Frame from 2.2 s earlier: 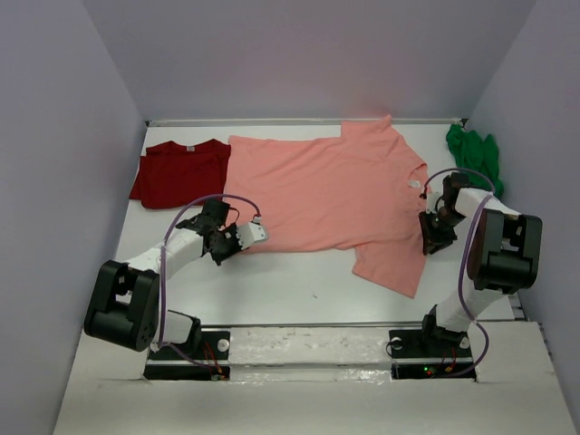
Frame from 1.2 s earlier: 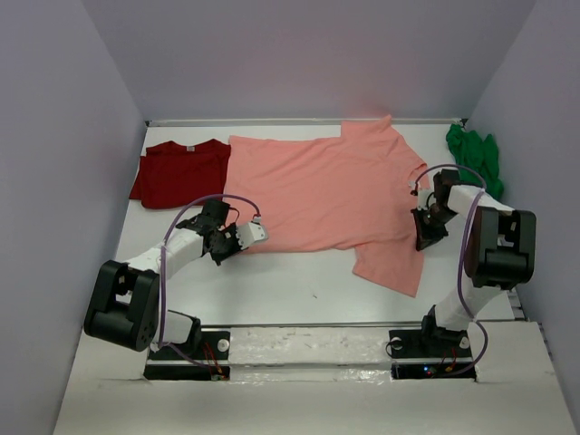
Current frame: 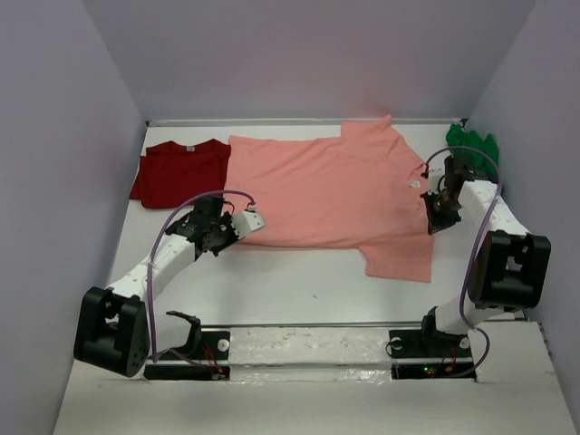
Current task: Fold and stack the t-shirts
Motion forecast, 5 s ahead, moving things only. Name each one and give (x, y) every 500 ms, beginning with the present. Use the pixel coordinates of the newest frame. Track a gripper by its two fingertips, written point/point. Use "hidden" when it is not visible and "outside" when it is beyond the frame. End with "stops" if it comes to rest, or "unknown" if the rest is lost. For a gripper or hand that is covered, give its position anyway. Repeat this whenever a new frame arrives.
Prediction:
pink t-shirt: (334, 196) (335, 192) (335, 189) (334, 185) stops
robot's left gripper: (225, 240)/(225, 240) (223, 233)/(223, 233) (224, 220)/(224, 220) (225, 215)/(225, 215) (226, 208)/(226, 208) (231, 211)/(231, 211) (232, 201)/(232, 201) (234, 199)/(234, 199) (226, 185)/(233, 197) (178, 171)/(202, 186) (165, 194)/(193, 207)
robot's right gripper: (430, 232)/(430, 232) (432, 224)/(432, 224) (431, 214)/(431, 214) (429, 204)/(429, 204) (427, 205)/(427, 205) (427, 205)/(427, 205) (426, 205)/(426, 205) (417, 207)/(435, 205) (420, 197)/(445, 192) (406, 224)/(424, 210) (404, 245)/(414, 226)

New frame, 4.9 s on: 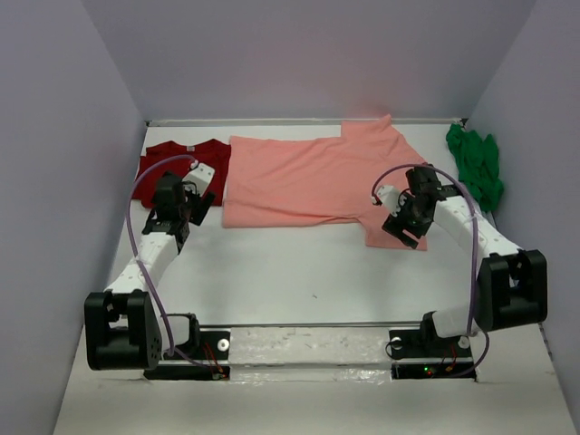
robot's left gripper: (167, 193)/(195, 206) (161, 198)/(189, 210) (163, 199)/(190, 211) (165, 200)/(192, 213) (168, 200)/(195, 213) (169, 200)/(196, 213) (172, 198)/(199, 211) (177, 199)/(202, 213) stops
robot's right gripper: (404, 244)/(416, 224) (398, 249)/(405, 232) (394, 254)/(400, 238) (396, 247)/(398, 242) (400, 235)/(400, 235) (398, 203)/(398, 203) (394, 191)/(394, 191) (389, 177)/(389, 177) (386, 172)/(386, 172) (379, 167)/(389, 150) (398, 135)/(414, 117)

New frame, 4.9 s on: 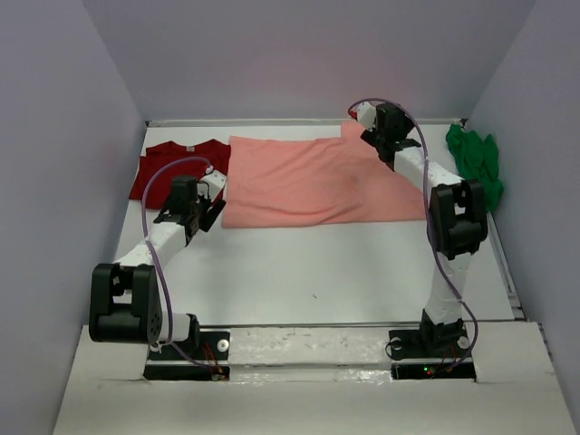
robot's left gripper: (180, 200)/(204, 215) (196, 197)/(220, 215) (214, 208)/(233, 225) (216, 207)/(234, 224) (218, 207)/(235, 222) (227, 214)/(233, 220) (229, 223)/(233, 227) (230, 222)/(230, 222) (230, 220)/(230, 220) (229, 219)/(229, 219) (227, 222)/(227, 222)
robot's right gripper: (394, 138)/(410, 120) (430, 147)/(430, 147) (417, 203)/(417, 203) (429, 210)/(429, 210) (430, 214)/(430, 214) (431, 215)/(431, 215) (431, 212)/(431, 212) (433, 213)/(433, 213) (434, 214)/(434, 214) (439, 215)/(439, 215) (440, 215)/(440, 215)

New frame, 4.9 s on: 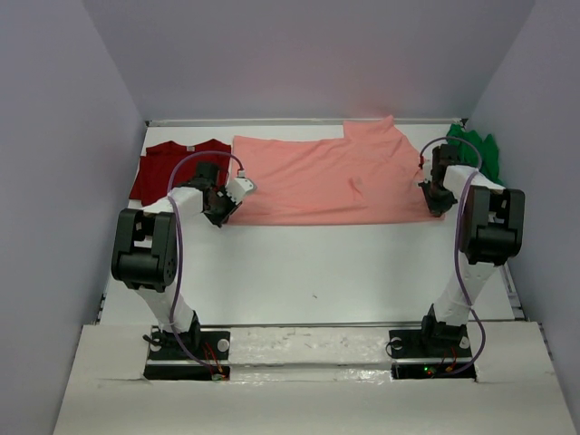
robot's left gripper: (226, 221)/(226, 221) (230, 212)/(230, 212) (237, 196)/(237, 196) (229, 198)/(235, 207) (227, 157)/(230, 159) (233, 149)/(247, 156) (246, 155)/(253, 158) (229, 137)/(250, 142) (231, 129)/(250, 135) (230, 139)/(245, 144) (236, 142)/(241, 144)
robot's right gripper: (440, 216)/(440, 216) (439, 211)/(439, 211) (439, 183)/(439, 183) (433, 189)/(455, 183) (434, 152)/(443, 150) (411, 156)/(411, 156) (401, 158)/(403, 158) (399, 151)/(410, 148) (399, 157)/(409, 155) (404, 152)/(414, 149) (405, 152)/(414, 148)

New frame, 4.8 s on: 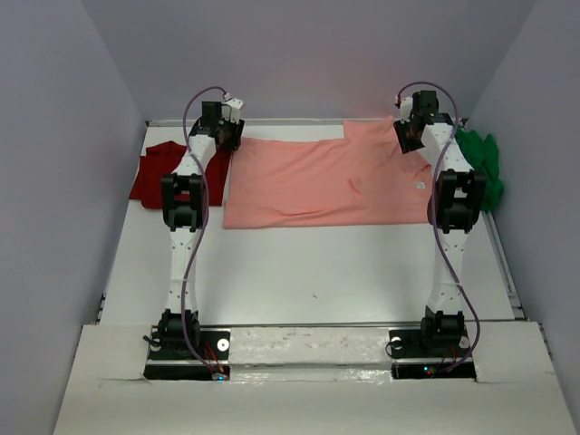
robot's left gripper: (232, 141)/(241, 144) (242, 144)/(242, 144) (243, 144)/(243, 144) (239, 150)/(239, 150) (239, 151)/(239, 151) (238, 152)/(238, 152) (238, 152)/(238, 152) (244, 146)/(244, 146) (242, 120)/(242, 120) (243, 137)/(243, 137) (242, 140)/(242, 140)
robot's right gripper: (405, 151)/(414, 148) (407, 151)/(415, 148) (406, 133)/(417, 130) (400, 145)/(409, 142) (401, 142)/(411, 138) (405, 141)/(407, 140) (408, 140)/(408, 140) (409, 138)/(409, 138) (410, 139)/(410, 139) (416, 132)/(416, 132) (415, 144)/(415, 144)

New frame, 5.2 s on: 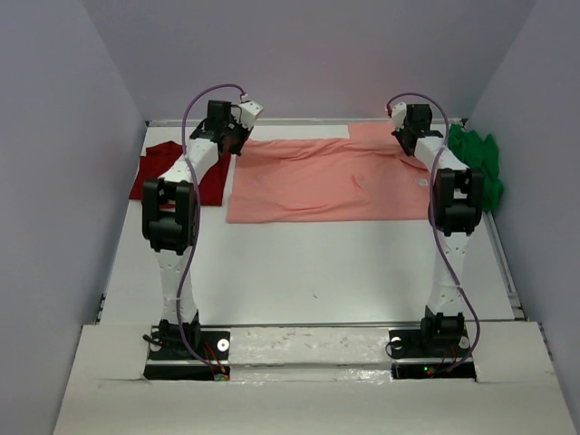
robot's left gripper: (242, 144)/(242, 144) (241, 153)/(241, 153) (241, 157)/(241, 157) (245, 167)/(245, 167) (240, 168)/(241, 169) (240, 169)/(240, 169) (239, 171)/(239, 171) stops
robot's right gripper: (415, 147)/(415, 147) (419, 143)/(419, 143) (420, 151)/(420, 151) (421, 155)/(421, 155) (414, 166)/(427, 156) (413, 134)/(423, 128) (404, 159)/(413, 154) (409, 154)/(418, 149) (414, 155)/(415, 154) (416, 153)/(416, 153) (416, 140)/(416, 140)

